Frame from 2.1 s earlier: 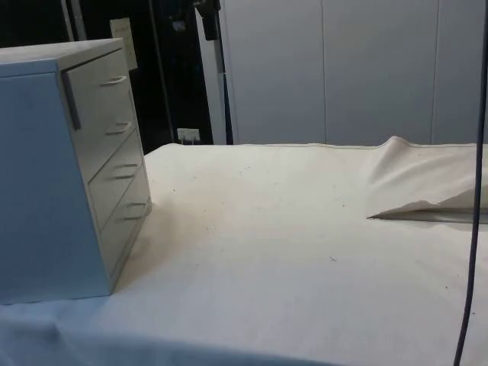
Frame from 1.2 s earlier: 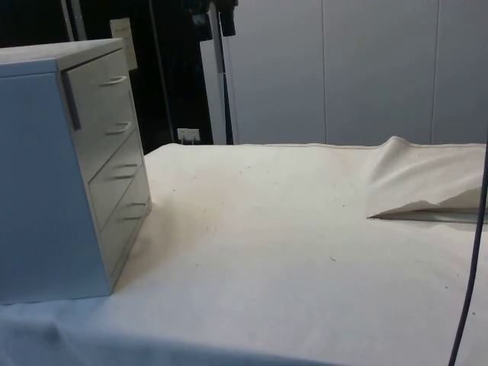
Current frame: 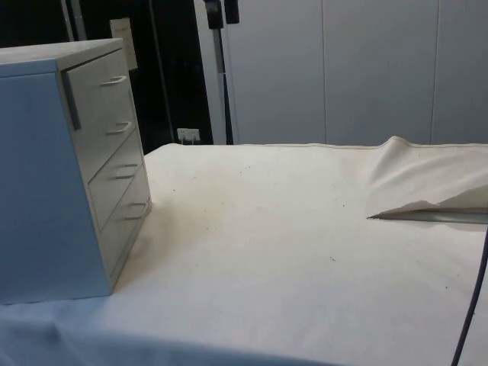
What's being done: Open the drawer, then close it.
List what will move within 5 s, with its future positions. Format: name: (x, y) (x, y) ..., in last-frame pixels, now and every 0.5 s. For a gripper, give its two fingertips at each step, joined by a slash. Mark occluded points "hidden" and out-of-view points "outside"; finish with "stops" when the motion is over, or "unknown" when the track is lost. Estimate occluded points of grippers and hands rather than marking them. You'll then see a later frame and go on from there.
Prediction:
black two-finger gripper: (216, 28)/(233, 23) (224, 30)/(233, 25) (227, 34)/(230, 29) (230, 35)/(227, 30) (234, 34)/(224, 29) (237, 33)/(223, 27) (237, 36)/(219, 30) (236, 45)/(212, 38) (237, 56)/(208, 48) (239, 66)/(204, 57) (239, 72)/(199, 62)

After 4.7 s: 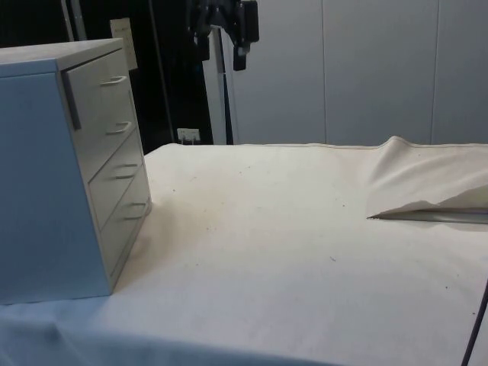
black two-finger gripper: (239, 69)/(203, 60) (239, 74)/(197, 63) (239, 78)/(191, 66) (226, 77)/(175, 65) (210, 84)/(166, 72) (199, 86)/(154, 71) (194, 84)/(146, 69) (191, 84)/(142, 66) (188, 84)/(137, 65) (186, 84)/(133, 65) (185, 85)/(129, 66)

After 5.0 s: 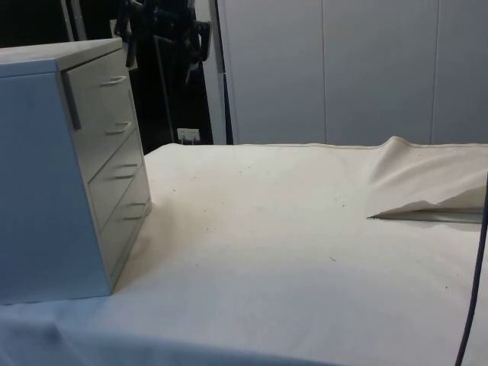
white top drawer: (98, 86) (98, 86) (98, 86) (98, 86) (98, 88) (99, 89) (101, 89) (105, 87) (110, 83) (115, 82) (120, 83)
black two-finger gripper: (185, 85)/(129, 66) (182, 87)/(125, 68) (177, 91)/(118, 71) (165, 97)/(109, 77) (157, 99)/(114, 83) (148, 100)/(120, 88) (144, 97)/(128, 89) (147, 87)/(140, 83) (160, 82)/(152, 79) (174, 80)/(165, 77) (186, 81)/(178, 78)

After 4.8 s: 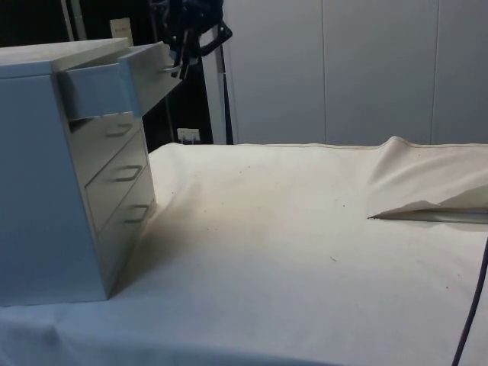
white top drawer: (118, 82) (123, 85) (127, 89) (132, 89) (140, 89) (145, 88) (146, 98) (146, 108) stops
black two-finger gripper: (182, 79)/(174, 76) (192, 84)/(184, 80) (202, 88)/(194, 84) (212, 88)/(204, 85) (231, 87)/(223, 85) (238, 86)/(230, 84) (250, 88)/(223, 79) (263, 89)/(213, 73) (276, 96)/(217, 80) (285, 106)/(226, 93) (295, 117)/(235, 106)

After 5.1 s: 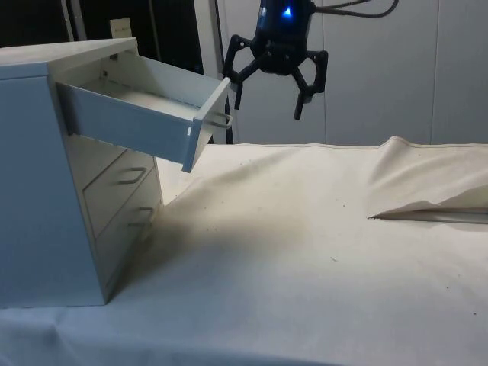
white top drawer: (146, 108) (146, 108) (146, 108) (146, 108) (146, 108) (146, 108) (146, 108) (146, 108) (145, 107) (142, 106) (138, 103)
black two-finger gripper: (297, 119)/(236, 109) (293, 118)/(234, 107) (292, 124)/(233, 112) (288, 134)/(230, 122) (272, 134)/(233, 126) (255, 133)/(245, 130) (246, 134)/(242, 133) (239, 133)/(235, 132) (235, 129)/(230, 127) (231, 124)/(226, 122) (225, 117)/(220, 115)

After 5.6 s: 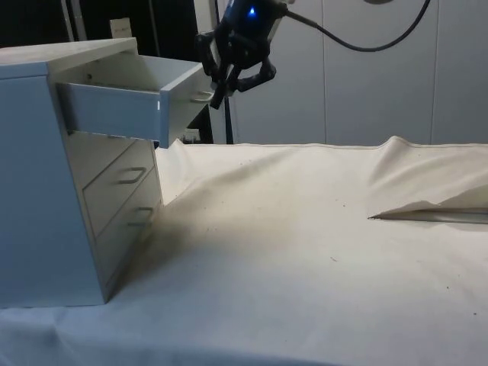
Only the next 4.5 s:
white top drawer: (133, 99) (130, 96) (128, 94) (125, 91) (120, 91) (115, 90) (109, 90) (101, 91) stops
black two-finger gripper: (217, 108)/(211, 106) (210, 104)/(205, 102) (203, 100)/(199, 97) (195, 95)/(191, 92) (181, 88)/(177, 85) (167, 81)/(163, 78) (150, 76)/(146, 73) (133, 75)/(128, 72) stops

